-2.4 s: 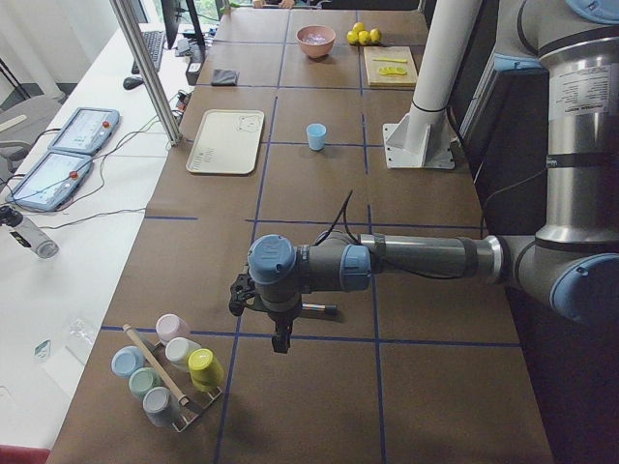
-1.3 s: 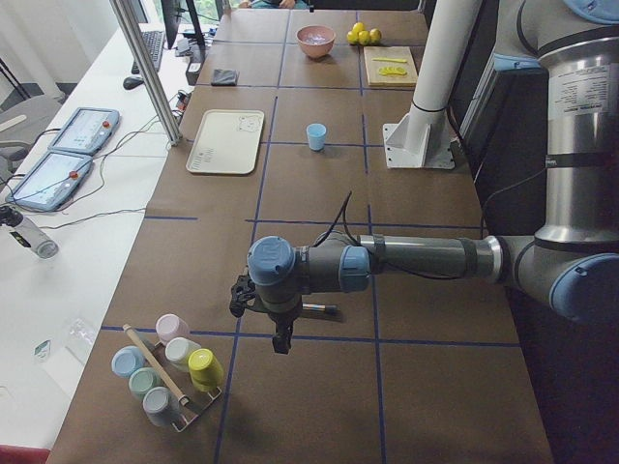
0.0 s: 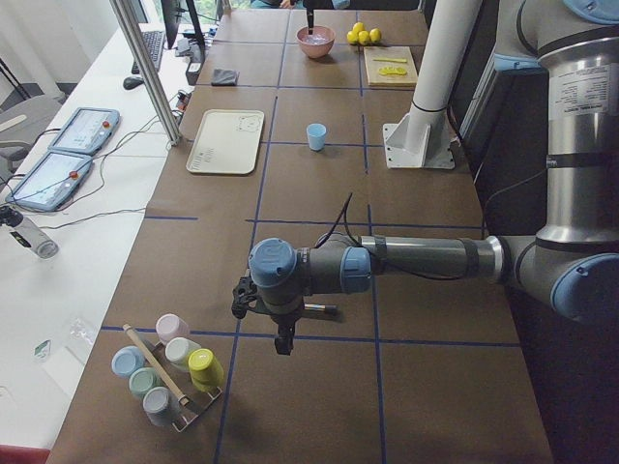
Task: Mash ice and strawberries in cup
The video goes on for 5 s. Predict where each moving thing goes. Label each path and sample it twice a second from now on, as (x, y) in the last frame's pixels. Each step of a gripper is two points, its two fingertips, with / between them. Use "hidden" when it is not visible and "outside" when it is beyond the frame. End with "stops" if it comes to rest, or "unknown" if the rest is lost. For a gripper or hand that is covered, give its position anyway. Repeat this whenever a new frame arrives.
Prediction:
ice cube: (312, 40) (312, 40) (312, 39) (311, 37) (310, 36) (307, 40) (302, 49) (298, 58) (304, 82) (310, 105) (315, 124)
robot's right gripper: (316, 43)/(316, 35) (318, 47)/(317, 39) (319, 49)/(317, 41) (318, 49)/(317, 44) (317, 48)/(316, 46) (310, 40)/(309, 37) (306, 41)/(305, 39) (304, 67)/(303, 65) (307, 94)/(307, 91) (313, 119)/(314, 115) (320, 131)/(321, 127)

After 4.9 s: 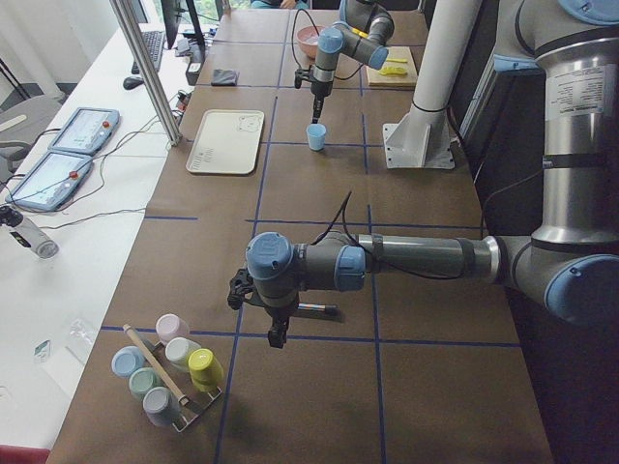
robot's right gripper: (319, 129)/(320, 125) (322, 134)/(322, 130) (323, 137)/(324, 125) (310, 124)/(312, 111) (304, 85)/(302, 73) (306, 50)/(300, 41) (320, 37)/(313, 29) (323, 41)/(315, 33) (323, 44)/(316, 37) (324, 46)/(318, 40) (328, 48)/(322, 42)

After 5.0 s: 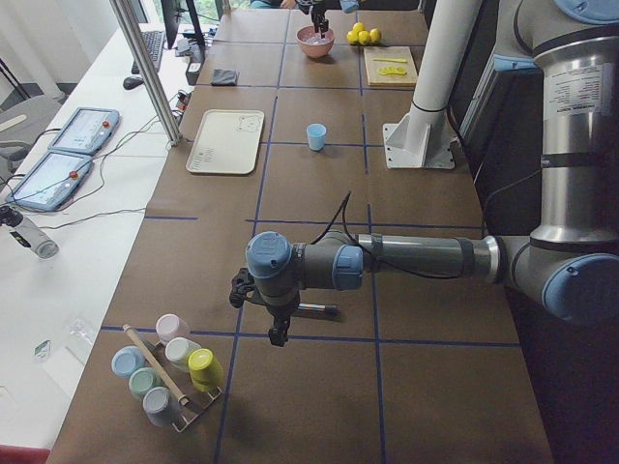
ice cube: (322, 40) (321, 37) (318, 38) (310, 46) (302, 53) (308, 77) (314, 100) (317, 115) (319, 129) (318, 132) hidden
robot's right gripper: (328, 48)/(322, 42) (327, 47)/(325, 45) (325, 41)/(323, 39) (316, 37)/(316, 35) (308, 58)/(309, 56) (313, 81)/(314, 78) (322, 111)/(323, 107) (324, 128)/(325, 125) (324, 133)/(325, 130) (323, 136)/(326, 124) (315, 126)/(318, 113)

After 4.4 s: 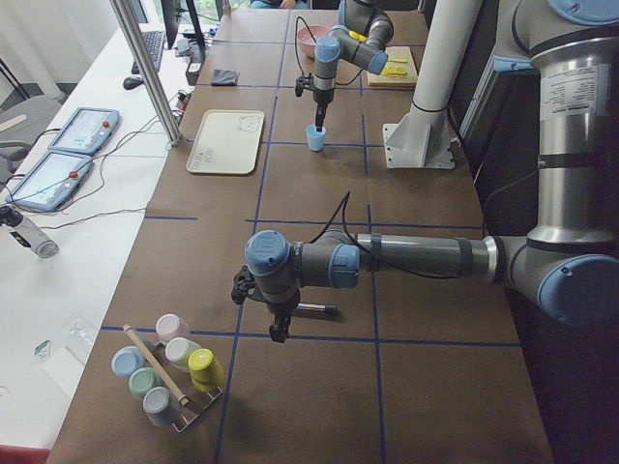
robot's right gripper: (323, 136)/(326, 125) (317, 129)/(320, 115) (311, 91)/(312, 80) (315, 60)/(312, 50) (322, 42)/(316, 34) (325, 43)/(317, 35) (330, 44)/(323, 37) (329, 45)/(322, 39) (328, 51)/(322, 44) stops

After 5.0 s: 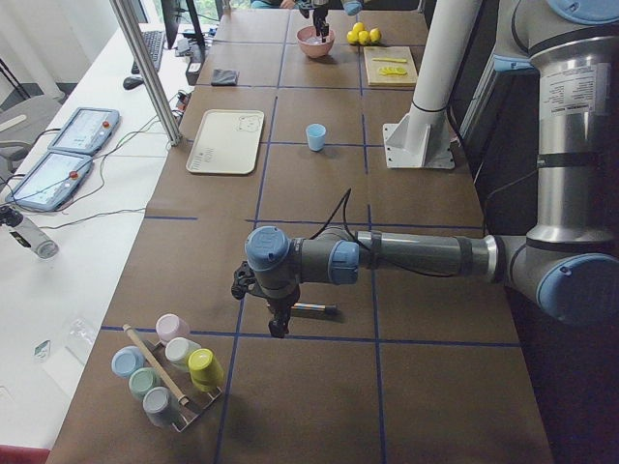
ice cube: (322, 43) (322, 43) (322, 43) (322, 43) (320, 41) (313, 37) (306, 32) (309, 58) (312, 88) (313, 101) (313, 114)
robot's right gripper: (329, 51)/(324, 46) (329, 52)/(324, 46) (329, 52)/(324, 47) (328, 52)/(326, 49) (327, 48)/(325, 46) (324, 33)/(322, 30) (313, 38)/(313, 35) (309, 63)/(310, 60) (316, 94)/(318, 91) (316, 123)/(318, 119) (318, 130)/(320, 126)

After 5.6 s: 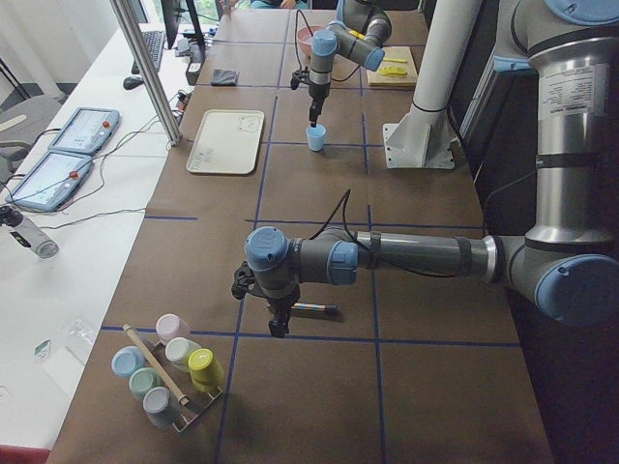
robot's left gripper: (285, 331)/(296, 299) (284, 331)/(295, 299) (280, 328)/(291, 296) (276, 324)/(288, 292) (271, 320)/(284, 289) (262, 314)/(278, 284) (259, 311)/(275, 281) (259, 293)/(275, 265) (278, 265)/(287, 238) (301, 256)/(308, 231) (315, 256)/(320, 233)
robot's right gripper: (318, 132)/(322, 121) (304, 113)/(308, 101) (291, 68)/(291, 57) (299, 35)/(294, 27) (320, 17)/(313, 10) (333, 13)/(328, 6) stops

